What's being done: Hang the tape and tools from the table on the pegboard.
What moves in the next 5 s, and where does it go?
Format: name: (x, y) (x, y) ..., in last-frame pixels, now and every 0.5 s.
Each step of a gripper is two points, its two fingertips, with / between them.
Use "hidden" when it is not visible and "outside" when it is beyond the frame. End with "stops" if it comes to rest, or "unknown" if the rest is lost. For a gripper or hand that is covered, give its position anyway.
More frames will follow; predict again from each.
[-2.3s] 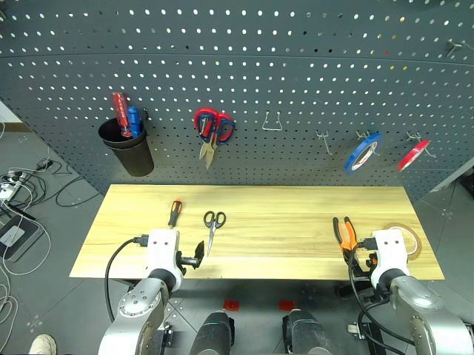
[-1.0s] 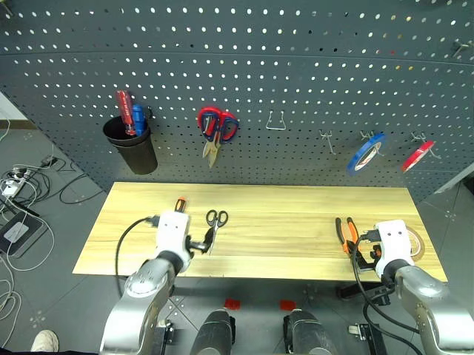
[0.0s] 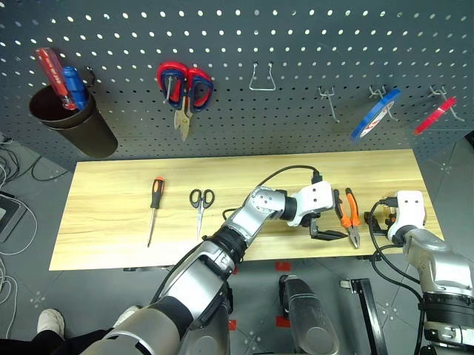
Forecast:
yellow tape roll: (402, 214) (404, 211) (407, 209) (393, 199) (358, 159) (341, 154) (330, 153) (325, 153) (321, 147) (322, 137) (325, 129)
orange and black pliers: (349, 216) (349, 214) (350, 214) (344, 215) (347, 237) (349, 241) (350, 244) (350, 245) (349, 239) (350, 228) (351, 222)
small black-handled scissors: (201, 209) (200, 207) (201, 206) (196, 213) (213, 226) (215, 227) (216, 228) (216, 229) (212, 226) (209, 219) (207, 214)
orange and black screwdriver: (154, 209) (153, 206) (154, 206) (150, 214) (172, 224) (175, 225) (177, 227) (178, 228) (172, 225) (166, 218) (163, 213)
left gripper: (339, 193)/(348, 235) (340, 191)/(349, 232) (341, 191)/(350, 231) (307, 190)/(315, 224) (239, 167)/(264, 189) (255, 160)/(280, 184) (262, 159)/(287, 183) (257, 185)/(279, 209) (258, 195)/(276, 221) (270, 205)/(285, 234) (281, 216)/(293, 248)
right gripper: (366, 214)/(413, 212) (375, 210)/(407, 211) (386, 209)/(397, 212) (374, 209)/(381, 208) (331, 176)/(340, 171) (318, 172)/(326, 166) (306, 175)/(322, 162) (314, 205)/(345, 192) (330, 215)/(370, 211) (337, 213)/(374, 212) (340, 219)/(368, 218)

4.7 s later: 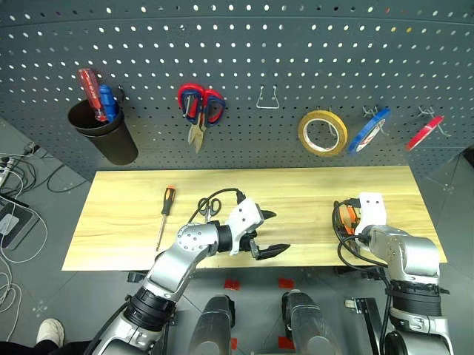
yellow tape roll: (323, 133) (326, 126) (328, 126) (329, 131) (337, 148) (339, 155) (332, 152) stops
orange and black pliers: (350, 224) (351, 221) (350, 218) (311, 202) (280, 136) (280, 83) (293, 89) (293, 92) (284, 77) (276, 86) (277, 91)
small black-handled scissors: (208, 217) (206, 213) (207, 213) (208, 215) (218, 221) (224, 224) (218, 225) stops
orange and black screwdriver: (164, 215) (162, 212) (163, 211) (166, 213) hidden (179, 223) hidden hidden hidden hidden hidden
left gripper: (277, 214)/(290, 246) (283, 217)/(295, 249) (285, 216)/(298, 248) (261, 202)/(281, 231) (228, 181)/(258, 201) (224, 149)/(258, 163) (236, 135)/(268, 149) (236, 134)/(268, 149) (234, 139)/(266, 153) stops
right gripper: (338, 215)/(373, 214) (341, 222)/(364, 221) (345, 220)/(359, 219) (300, 202)/(322, 197) (262, 134)/(291, 121) (264, 76)/(297, 64) (277, 82)/(308, 71) (276, 79)/(308, 75) (267, 67)/(300, 63) (259, 76)/(293, 71) (261, 80)/(294, 74)

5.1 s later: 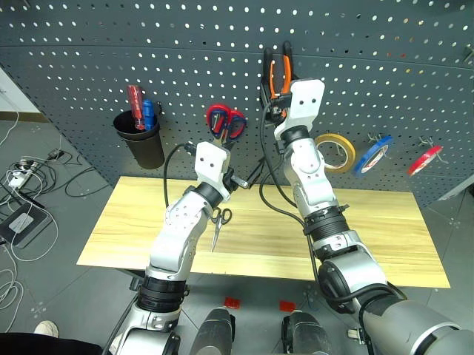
yellow tape roll: (332, 153) (332, 153) (331, 153) (327, 142) (333, 127) (337, 120) (340, 114) (339, 116) (338, 128) (333, 144) (329, 156)
orange and black pliers: (278, 91) (279, 98) (280, 107) (276, 95) (278, 72) (278, 62) (278, 53) (277, 55) (281, 72) (282, 94) (282, 111)
small black-handled scissors: (218, 225) (218, 225) (217, 226) (213, 221) (210, 211) (209, 206) (207, 203) (203, 198) (192, 179) (195, 158) (207, 146)
orange and black screwdriver: hidden hidden (177, 224) (171, 218) (166, 207) (164, 203) (161, 199) (160, 201) (167, 206) hidden hidden
left gripper: (233, 142)/(265, 156) (233, 144)/(265, 159) (235, 147)/(266, 163) (185, 203)/(227, 208) (179, 220)/(221, 222) (187, 217)/(214, 219) (198, 212)/(205, 214) (193, 208)/(200, 210) (179, 189)/(184, 192) (184, 172)/(190, 174) (198, 161)/(204, 163)
right gripper: (261, 81)/(294, 75) (263, 87)/(298, 78) (265, 98)/(302, 82) (253, 220)/(269, 190) (236, 226)/(252, 192) (235, 222)/(251, 190) (235, 217)/(253, 186) (241, 209)/(259, 178) (262, 179)/(287, 152) (272, 164)/(300, 137) (276, 156)/(306, 128)

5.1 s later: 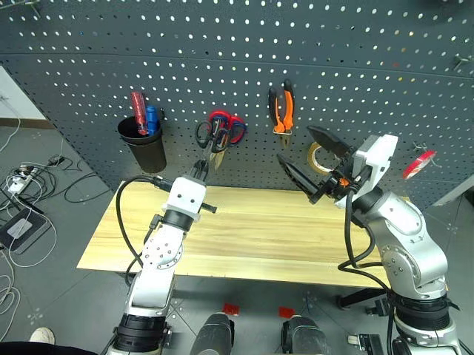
yellow tape roll: (329, 158) (328, 158) (327, 158) (326, 155) (329, 146) (336, 129) (338, 119) (338, 117) (337, 124) (336, 133) (338, 142)
orange and black pliers: (282, 114) (282, 114) (281, 114) (278, 112) (279, 100) (281, 75) (279, 60) (277, 56) (280, 67) (284, 80) (290, 92)
small black-handled scissors: (210, 143) (215, 148) (221, 151) (217, 146) (213, 135) (206, 117) (199, 108) (196, 105) (203, 112) (212, 120) (221, 126)
orange and black screwdriver: hidden hidden hidden hidden hidden (168, 208) (162, 202) (161, 200) (154, 181) (145, 157) (128, 96)
left gripper: (201, 159)/(207, 160) (206, 162)/(212, 164) (213, 163)/(218, 165) (188, 179)/(215, 181) (156, 193)/(198, 196) (134, 197)/(177, 199) (145, 194)/(178, 195) (159, 189)/(168, 192) (150, 169)/(162, 171) (140, 143)/(154, 146) (121, 79)/(141, 83)
right gripper: (277, 154)/(307, 126) (279, 154)/(309, 127) (280, 154)/(310, 129) (271, 175)/(296, 147) (251, 193)/(272, 162) (232, 196)/(250, 164) (232, 194)/(251, 164) (235, 190)/(253, 161) (241, 180)/(261, 151) (249, 169)/(271, 139) (252, 152)/(278, 124)

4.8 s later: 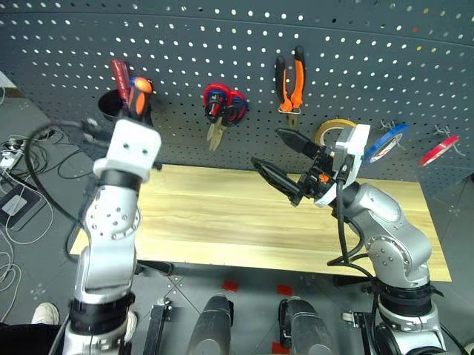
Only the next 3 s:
orange and black pliers: (290, 89) (289, 97) stops
orange and black screwdriver: (135, 123) (118, 56) (118, 46) (123, 74) (130, 95) (144, 107) (149, 108)
left gripper: (129, 107)/(147, 110) (109, 36)/(132, 43) (107, 28)/(131, 34) (113, 57)/(134, 62) (103, 71)/(138, 78) (107, 87)/(164, 97) (146, 135)/(200, 141)
right gripper: (251, 158)/(276, 129) (254, 143)/(281, 116) (255, 143)/(282, 116) (255, 145)/(282, 118) (256, 148)/(282, 121) (262, 155)/(288, 129) (276, 171)/(304, 148)

